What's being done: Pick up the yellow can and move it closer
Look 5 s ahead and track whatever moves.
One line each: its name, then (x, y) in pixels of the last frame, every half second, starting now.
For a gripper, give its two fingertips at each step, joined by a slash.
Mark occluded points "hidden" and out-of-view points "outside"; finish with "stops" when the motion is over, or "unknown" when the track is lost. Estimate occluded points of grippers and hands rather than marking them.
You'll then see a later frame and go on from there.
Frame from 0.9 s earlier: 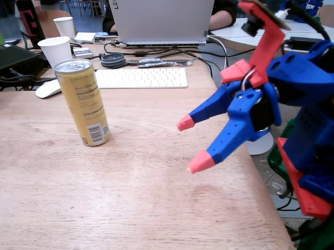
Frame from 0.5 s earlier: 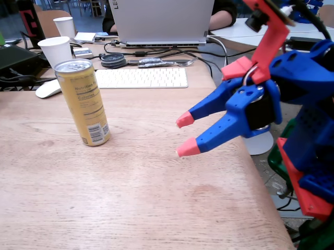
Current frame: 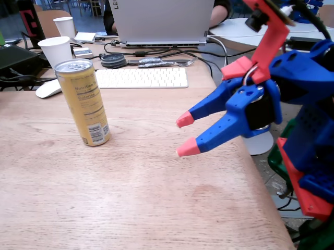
gripper: (177, 137)/(178, 130) (177, 137)/(178, 130) (177, 139)/(178, 132) (156, 101)/(161, 97) (129, 104)/(135, 100) (140, 80)/(147, 79) (127, 85)/(135, 84) (120, 102)/(127, 100) (106, 98)/(116, 95) (91, 98)/(108, 94) (72, 92)/(97, 87)

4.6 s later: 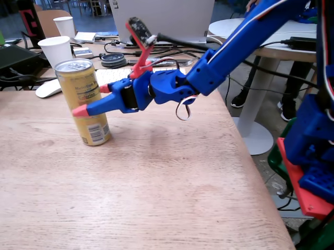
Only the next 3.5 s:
yellow can: (84, 102) (81, 100) (78, 98) (74, 97) (67, 107) (115, 76) (169, 91) (183, 111)
gripper: (84, 96)/(103, 92) (71, 90)/(95, 86) (54, 90)/(70, 88) (55, 91)/(68, 89) (42, 99)/(59, 95) (101, 64)/(113, 63) (152, 79)/(157, 76) (159, 99)/(161, 94)

